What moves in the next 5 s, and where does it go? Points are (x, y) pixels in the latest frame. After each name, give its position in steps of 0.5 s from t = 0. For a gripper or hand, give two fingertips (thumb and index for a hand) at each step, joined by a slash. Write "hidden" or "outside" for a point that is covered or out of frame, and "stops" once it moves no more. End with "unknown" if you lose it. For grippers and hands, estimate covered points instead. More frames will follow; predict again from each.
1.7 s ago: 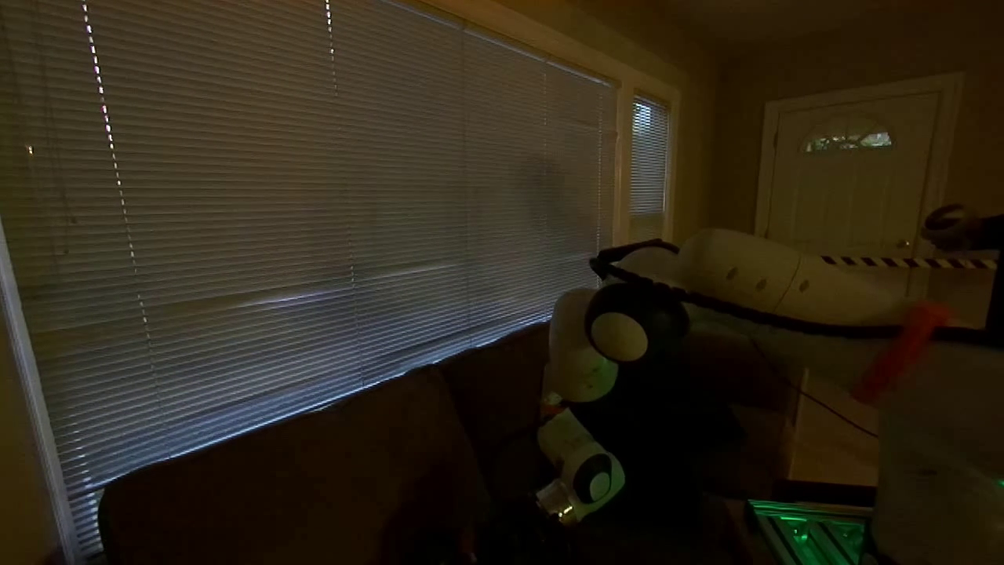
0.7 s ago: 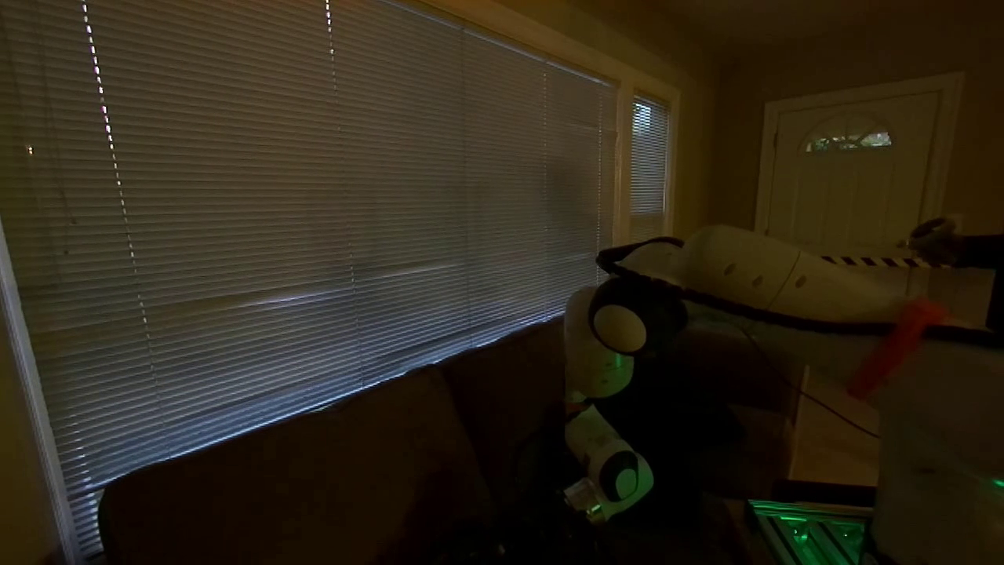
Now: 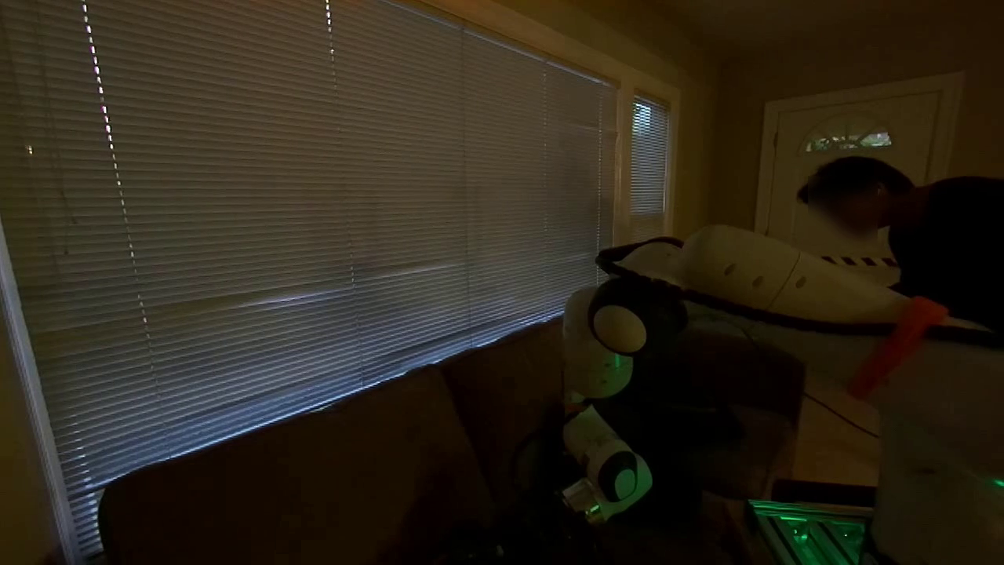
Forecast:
gripper: outside outside/(486, 563) outside outside outside outside (502, 550)/(502, 549) (499, 541)/(498, 540) (495, 547)/(494, 547) (487, 552)/(486, 552) (488, 553)/(487, 553)

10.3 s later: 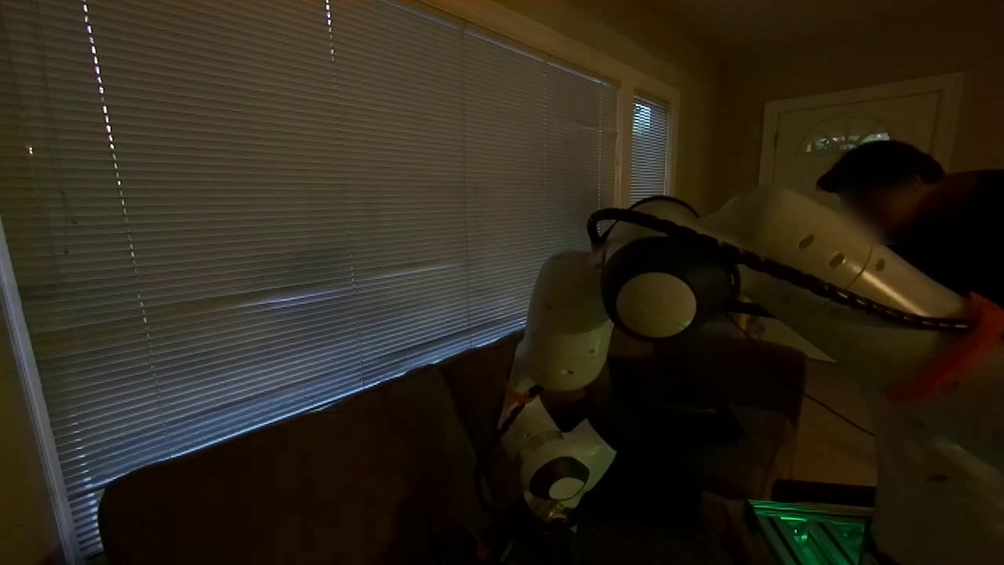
gripper: outside outside outside outside outside (493, 563)/outside (493, 561)/(492, 563) outside outside outside outside

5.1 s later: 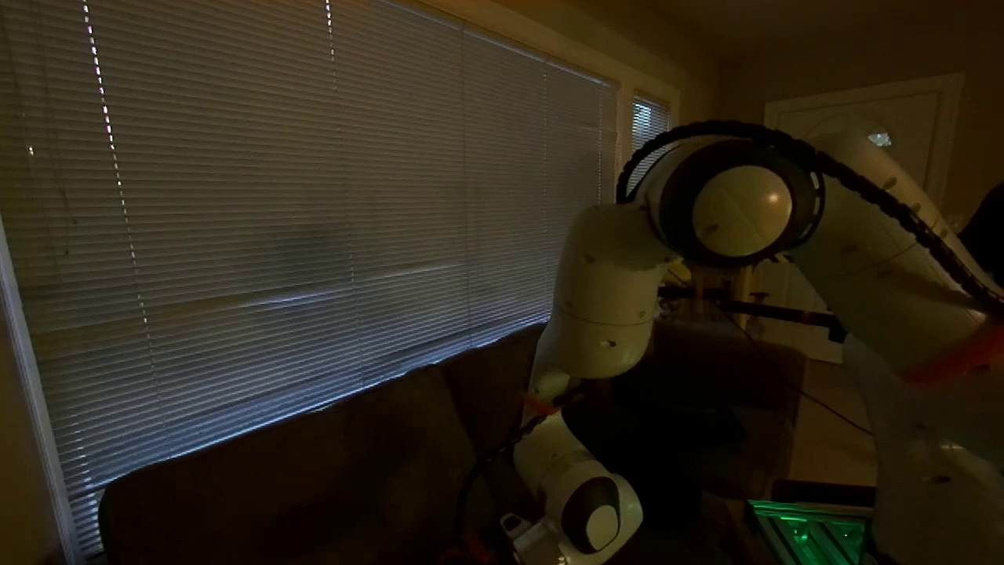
human hand: outside outside outside outside (866, 273)/(852, 281) (862, 278)/(847, 289) (864, 282)/(848, 295) (867, 285)/(852, 298) stops

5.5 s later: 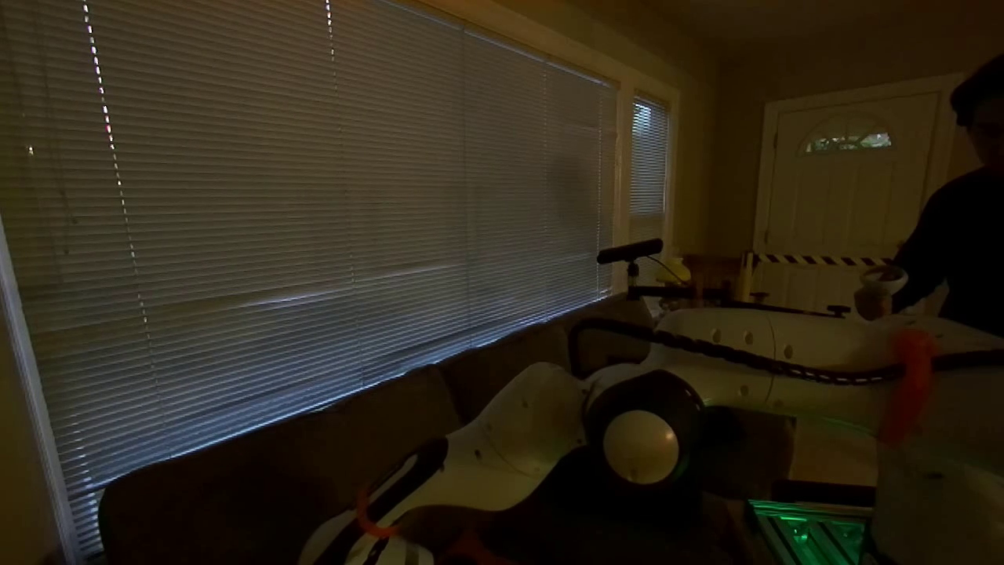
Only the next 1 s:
human hand: (872, 287)/(857, 300) (862, 262)/(846, 273) (857, 246)/(839, 257)

